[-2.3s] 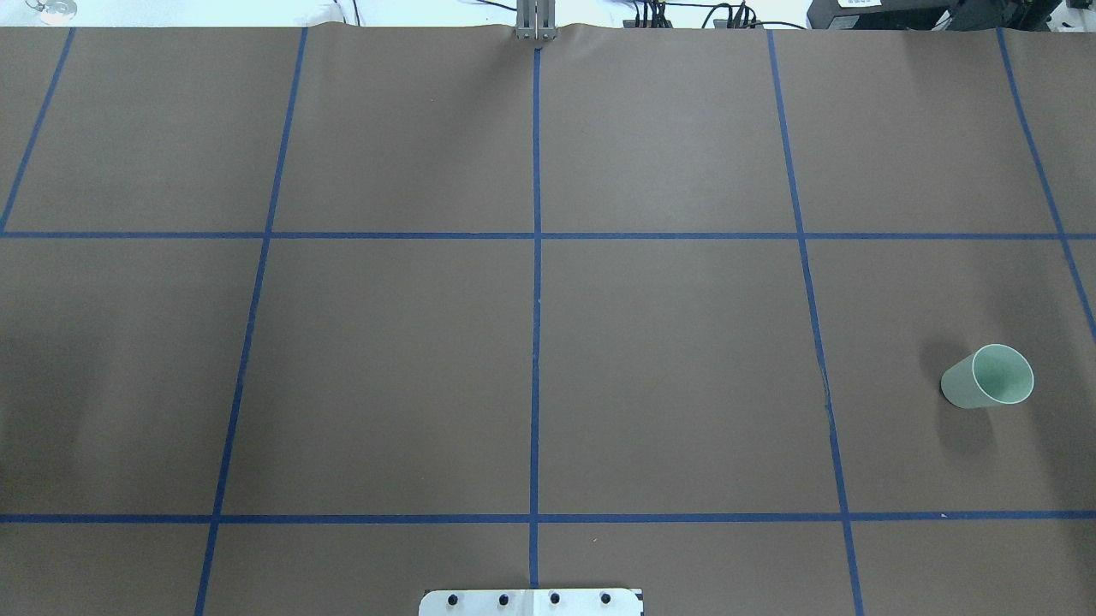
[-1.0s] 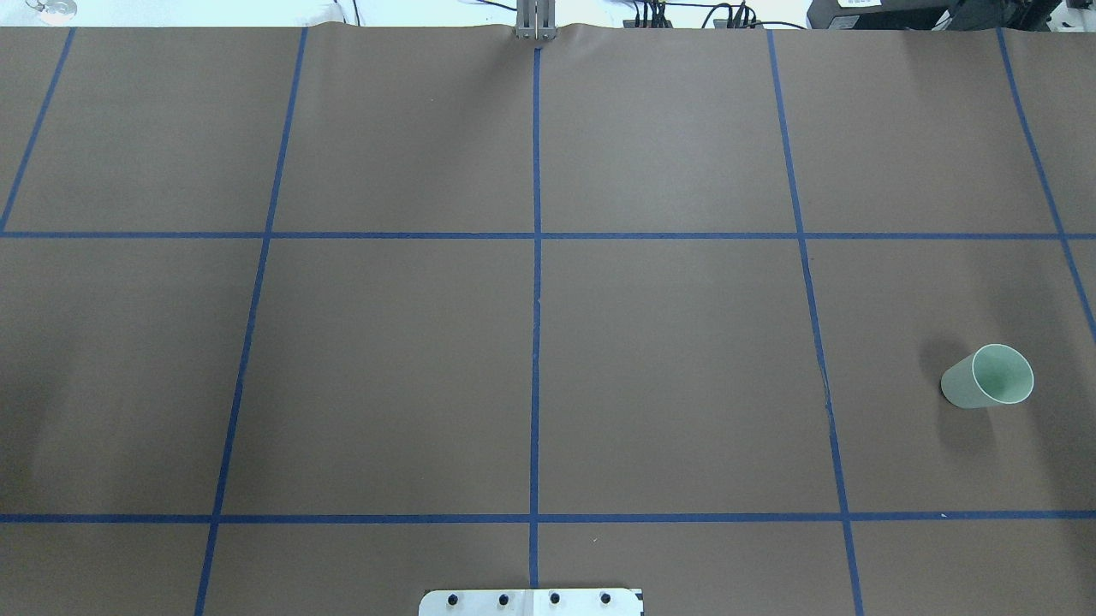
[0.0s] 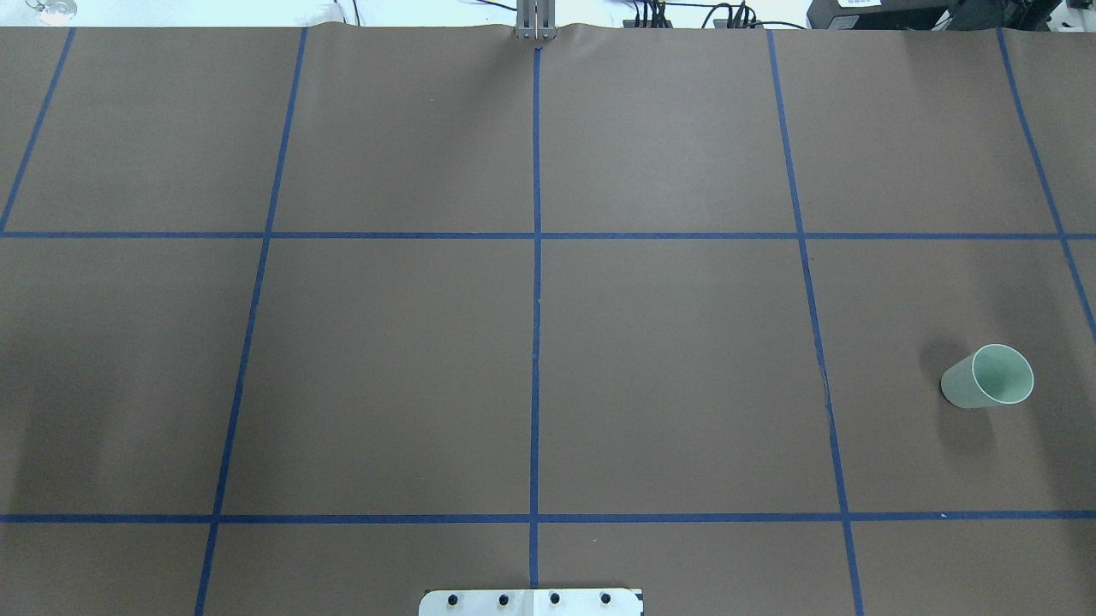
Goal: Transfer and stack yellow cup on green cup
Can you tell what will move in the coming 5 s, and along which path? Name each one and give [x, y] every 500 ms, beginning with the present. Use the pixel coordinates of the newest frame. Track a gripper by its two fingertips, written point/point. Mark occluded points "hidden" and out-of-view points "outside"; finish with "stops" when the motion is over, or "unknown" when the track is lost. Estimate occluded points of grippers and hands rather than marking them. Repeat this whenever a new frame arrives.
yellow cup: hidden hidden hidden hidden hidden hidden hidden [134, 99] [241, 142] [386, 211] [454, 256]
robot's left gripper: outside outside outside outside outside outside outside [44, 68]/[95, 97] [259, 132]/[293, 169] [409, 205]/[431, 256] [467, 237]/[479, 294]
robot's right gripper: outside outside outside outside outside outside outside outside outside [931, 106]/[987, 107] [772, 123]/[835, 132]

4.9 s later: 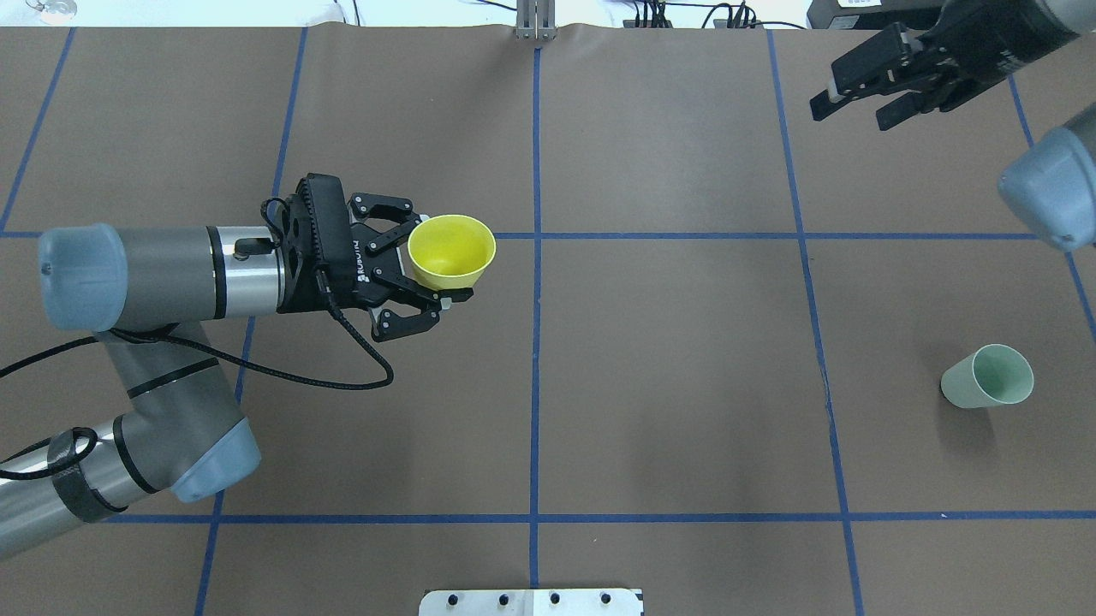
yellow cup: [450, 255] [462, 259] [473, 264] [476, 267] [473, 270] [473, 272] [473, 272] [473, 273] [474, 275] [482, 276] [508, 257]
robot's left gripper: [455, 234]/[470, 291] [479, 238]/[490, 296] [481, 244]/[491, 302] [480, 248]/[490, 307] [479, 250]/[489, 308] [479, 250]/[489, 309] [479, 251]/[489, 310] [479, 251]/[489, 310] [481, 253]/[490, 312] [479, 252]/[490, 333] [477, 253]/[489, 333]
robot's right gripper: [821, 114]/[881, 121] [666, 172]/[735, 178] [569, 236]/[642, 230] [517, 264]/[589, 252] [497, 261]/[563, 253] [478, 255]/[545, 257] [487, 263]/[535, 266] [487, 276]/[525, 277] [502, 282]/[508, 281] [505, 279]/[509, 279] [528, 259]/[531, 259]

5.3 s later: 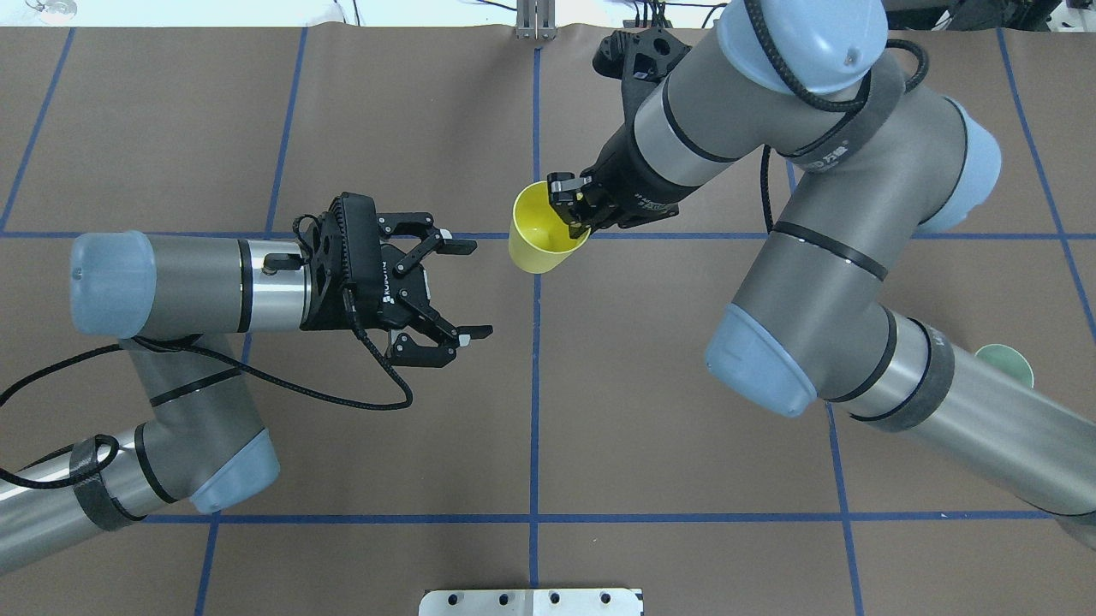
yellow cup: [548, 226] [703, 150] [860, 91] [987, 111] [1049, 152] [1045, 200] [1042, 248] [1043, 303] [1040, 336] [1032, 344] [1027, 347]
robot's left gripper: [475, 250]/[490, 328] [451, 216]/[481, 282] [348, 183]/[388, 235] [159, 145]/[215, 186] outside/[16, 174] outside outside stops
robot's right gripper: [571, 231]/[575, 232] [693, 150]/[697, 150] [882, 91]/[886, 91] [1022, 103]/[1025, 102] [1093, 141]/[1094, 140] outside [1085, 212]/[1088, 211] [1069, 303]/[1072, 302] [1059, 331]/[1062, 330] [1048, 339]/[1051, 338] [1042, 345]/[1044, 344]

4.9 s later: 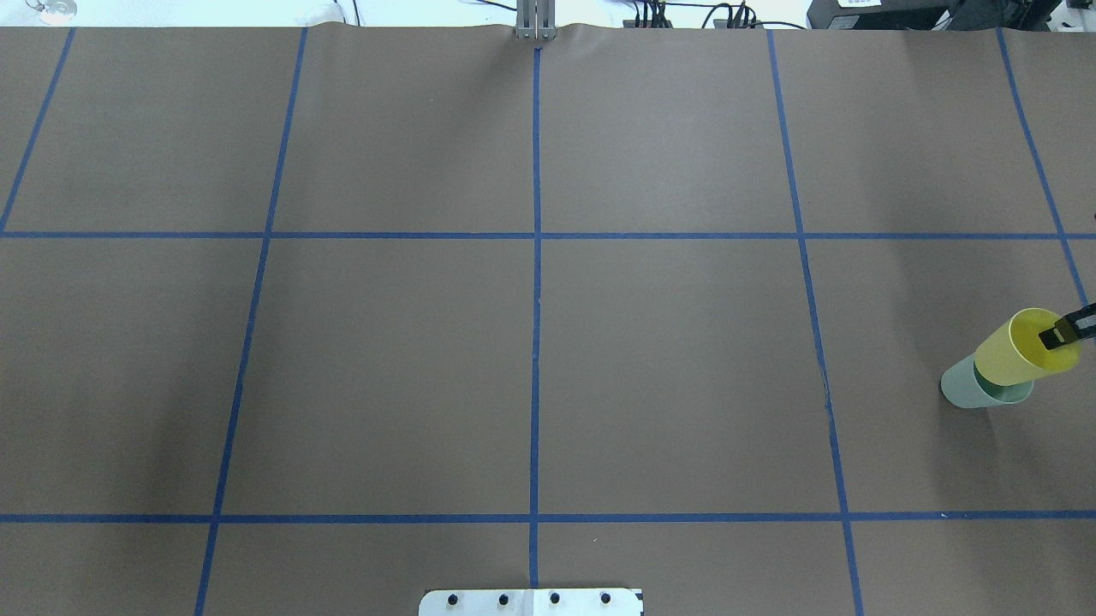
yellow cup: [1027, 346] [1025, 350] [1026, 354] [1027, 357] [1000, 373] stops
robot's right gripper: [1042, 344]/[1045, 343] [1041, 345]/[1044, 344] [1045, 347]/[1047, 346] [1049, 348]/[1052, 347] [1040, 351]/[1059, 345] [1031, 337]/[1082, 321] outside outside outside stops

